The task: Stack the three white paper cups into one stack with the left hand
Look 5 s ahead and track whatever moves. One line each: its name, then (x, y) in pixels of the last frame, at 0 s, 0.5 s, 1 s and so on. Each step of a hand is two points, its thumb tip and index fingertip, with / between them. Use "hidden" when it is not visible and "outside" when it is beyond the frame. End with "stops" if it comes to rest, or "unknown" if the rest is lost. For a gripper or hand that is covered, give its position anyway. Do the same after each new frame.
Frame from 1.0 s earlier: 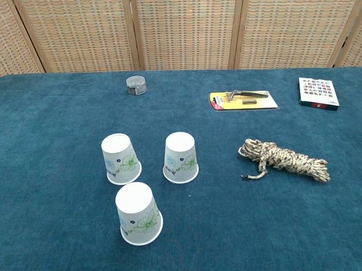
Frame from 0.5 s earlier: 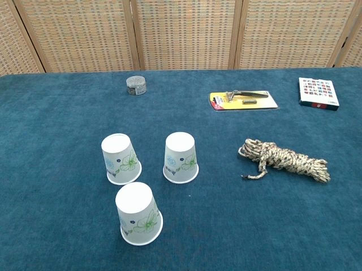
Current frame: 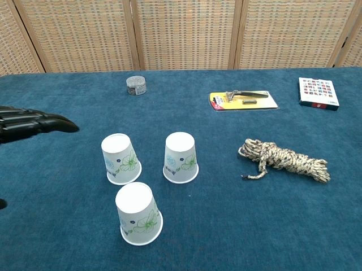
white floral paper cup: (139, 214) (139, 214) (139, 214) (144, 209) (164, 161) (171, 133) (177, 136) (180, 151) stops
silver and black robot hand: (6, 204)/(78, 129) (84, 213)/(150, 168) (114, 216)/(162, 187) (126, 212)/(158, 189) (145, 168)/(174, 138) (155, 139)/(179, 111) (161, 135)/(192, 92) (142, 143)/(187, 82) (93, 155)/(139, 99) (102, 173)/(139, 131) (104, 160)/(122, 134)

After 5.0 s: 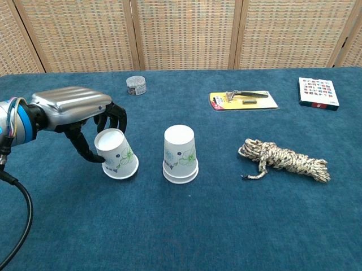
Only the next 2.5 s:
white floral paper cup: (117, 154) (131, 106) (153, 108) (165, 120) (180, 134) (180, 145)
silver and black robot hand: (104, 160)/(122, 134) (116, 114)/(133, 82) (137, 116)/(156, 83) (149, 127)/(169, 90) (149, 130)/(180, 70) (112, 111)/(137, 39)

